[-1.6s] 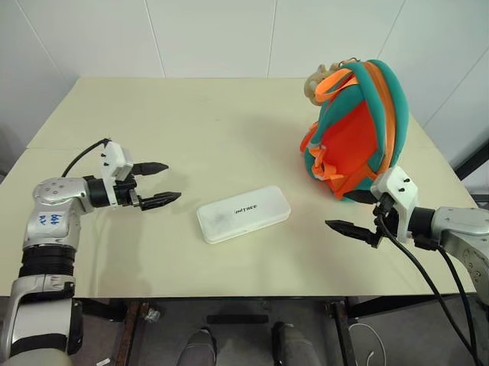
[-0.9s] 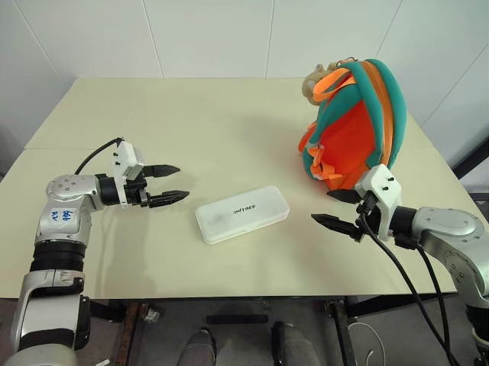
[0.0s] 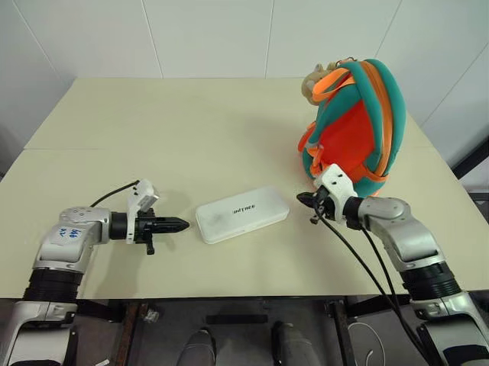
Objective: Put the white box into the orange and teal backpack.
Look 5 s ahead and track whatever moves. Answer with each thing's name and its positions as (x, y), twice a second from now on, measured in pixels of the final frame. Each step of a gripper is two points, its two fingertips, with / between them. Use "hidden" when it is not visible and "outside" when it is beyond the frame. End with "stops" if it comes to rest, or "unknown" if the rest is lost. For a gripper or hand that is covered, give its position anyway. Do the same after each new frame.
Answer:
white plastic box: (243, 214) (243, 219) (244, 224) (246, 231) (252, 243) (254, 247) stops
left gripper: (189, 223)/(189, 225) (191, 223)/(192, 225) (193, 223)/(194, 226) (196, 227)/(196, 229) (201, 241)/(201, 243) (197, 236)/(197, 238) (188, 222)/(189, 224) (182, 221)/(194, 228) (194, 240)/(203, 232) (208, 242)/(216, 226) (210, 243)/(218, 230)
right gripper: (297, 195)/(296, 197) (295, 207)/(295, 208) (293, 218)/(293, 220) (295, 230)/(295, 232) (302, 239)/(301, 241) (312, 238)/(310, 242) (325, 229)/(322, 236) (331, 211)/(318, 239) (330, 209)/(317, 236) (326, 208)/(312, 235) (323, 207)/(309, 234)

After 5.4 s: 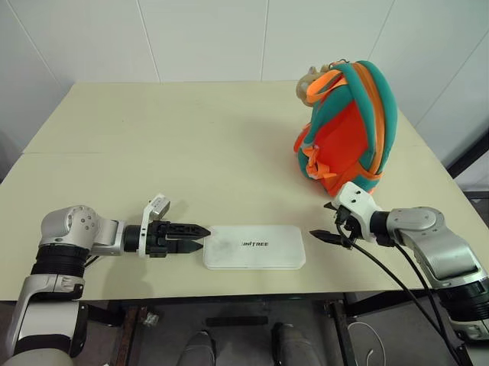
white plastic box: (254, 247) (261, 248) (265, 249) (262, 245) (256, 231) (253, 186) (244, 183) (219, 169) (178, 143) (184, 143) (183, 141)
orange and teal backpack: (348, 130) (359, 134) (362, 135) (359, 133) (355, 131) (355, 131) (355, 129) (356, 125) (328, 137) (300, 158) (301, 166)
beige plush hamster zipper charm: (314, 86) (326, 89) (328, 90) (325, 88) (321, 85) (319, 85) (319, 82) (322, 77) (267, 104) (231, 149) (237, 164)
left gripper: (204, 246)/(212, 233) (215, 245)/(225, 233) (225, 246)/(235, 235) (223, 243)/(231, 233) (216, 231)/(223, 224) (211, 199)/(215, 189) (206, 198)/(209, 188) (186, 188)/(189, 176) (154, 162)/(155, 150) (160, 160)/(163, 149) (155, 157)/(158, 147)
right gripper: (323, 206)/(309, 232) (319, 204)/(306, 230) (320, 202)/(305, 227) (325, 193)/(307, 215) (332, 179)/(309, 198) (325, 140)/(296, 149) (318, 120)/(288, 121) (325, 109)/(303, 111) (271, 136)/(258, 130) (249, 181)/(242, 185) (263, 198)/(258, 204)

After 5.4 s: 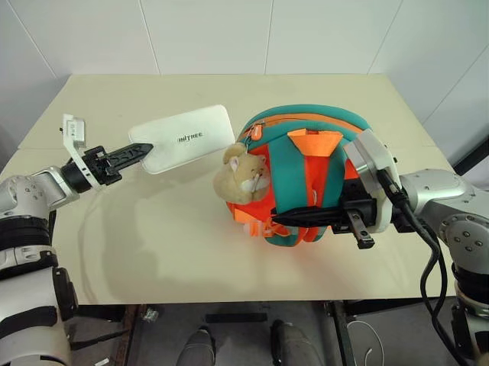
white plastic box: (183, 140) (177, 122) (175, 128) (183, 142) (191, 155) (213, 162) (220, 159) (205, 142) (213, 146) (228, 163) hidden
orange and teal backpack: (302, 172) (302, 171) (304, 171) (306, 171) (308, 172) (310, 172) (312, 170) (309, 169) (312, 173) stops
beige plush hamster zipper charm: (242, 176) (246, 174) (249, 174) (252, 176) (253, 179) (250, 177) (248, 170) (244, 166) (252, 174) (247, 182) (245, 182)
left gripper: (151, 155)/(154, 146) (134, 139)/(139, 138) (129, 140)/(134, 145) (138, 144)/(143, 155) (148, 148)/(151, 163) (171, 149)/(174, 165) (176, 146)/(179, 162) (162, 134)/(164, 149) (169, 138)/(171, 153) (189, 147)/(190, 164) (202, 150)/(204, 172)
right gripper: (274, 212)/(271, 219) (278, 209)/(278, 216) (282, 208)/(281, 215) (284, 208)/(283, 215) (285, 209)/(285, 215) (284, 208)/(284, 214) (284, 208)/(283, 214) (280, 211)/(280, 218) (281, 212)/(280, 219) (279, 215)/(278, 222) (277, 214)/(276, 221)

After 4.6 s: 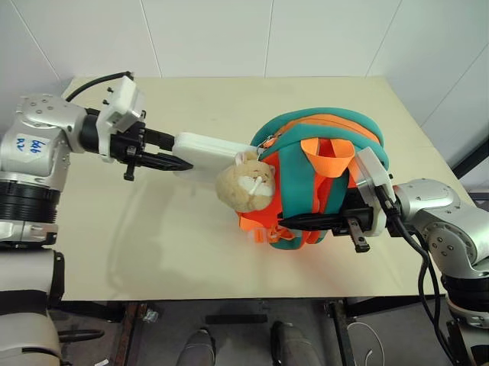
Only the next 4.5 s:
orange and teal backpack: (312, 176) (311, 175) (310, 174) (309, 173) (308, 172) (305, 170) (303, 171) (301, 172) (308, 175) (317, 176)
beige plush hamster zipper charm: (245, 184) (245, 182) (245, 180) (244, 177) (241, 169) (220, 152) (209, 169) (206, 203) (210, 168) (228, 191)
left gripper: (193, 149)/(194, 166) (204, 150)/(206, 173) (216, 151)/(219, 180) (215, 157)/(216, 190) (239, 158)/(245, 185) (223, 143)/(229, 161) (213, 160)/(216, 176) (212, 194)/(212, 210) (202, 156)/(214, 181) (182, 155)/(189, 183)
right gripper: (279, 216)/(277, 223) (277, 214)/(275, 220) (275, 211)/(273, 218) (273, 210)/(271, 217) (271, 208)/(270, 215) (272, 200)/(270, 206) (271, 199)/(269, 206) (270, 199)/(268, 205) (309, 200)/(294, 236) (395, 210)/(384, 246)

